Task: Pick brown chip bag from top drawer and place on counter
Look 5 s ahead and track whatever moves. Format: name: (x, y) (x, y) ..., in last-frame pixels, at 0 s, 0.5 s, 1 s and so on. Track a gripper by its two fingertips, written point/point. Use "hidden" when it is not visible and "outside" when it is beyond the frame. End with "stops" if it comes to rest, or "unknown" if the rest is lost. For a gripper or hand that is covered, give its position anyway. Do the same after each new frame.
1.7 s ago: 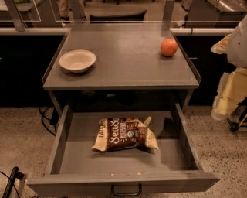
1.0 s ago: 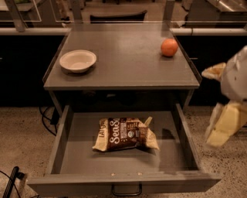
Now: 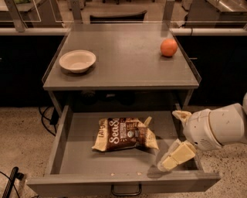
robot gripper: (161, 168)/(173, 113) (155, 163)/(170, 110) (145, 152)/(164, 103) (138, 143)/(158, 101) (132, 141)/(150, 102) (128, 143)/(141, 104) (129, 144)/(137, 107) (134, 150)/(140, 111) (134, 153)/(140, 113) (133, 154)/(140, 114) (132, 153)/(139, 117)

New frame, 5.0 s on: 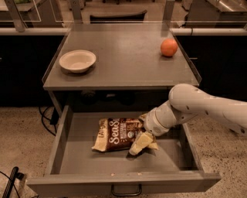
brown chip bag: (124, 135) (123, 136) (122, 136) (121, 136) (121, 136) (126, 119) (132, 107) (137, 96) (142, 83) (138, 76) (134, 70)
robot gripper: (132, 153)/(139, 117) (133, 144)/(138, 124) (133, 140)/(137, 128) (133, 138)/(137, 130) (132, 137)/(136, 129) (138, 118)/(142, 110) (145, 103)/(149, 95) (151, 91)/(156, 82) (158, 80)/(164, 70) (152, 73)/(157, 64) (146, 66)/(150, 59)

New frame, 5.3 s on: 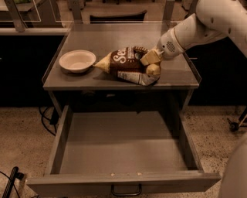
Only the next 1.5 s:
brown chip bag: (132, 65) (136, 60) (140, 55) (140, 56)
robot gripper: (142, 62)/(146, 55) (146, 56)/(149, 49) (150, 49)/(153, 43) (149, 50)/(153, 42)

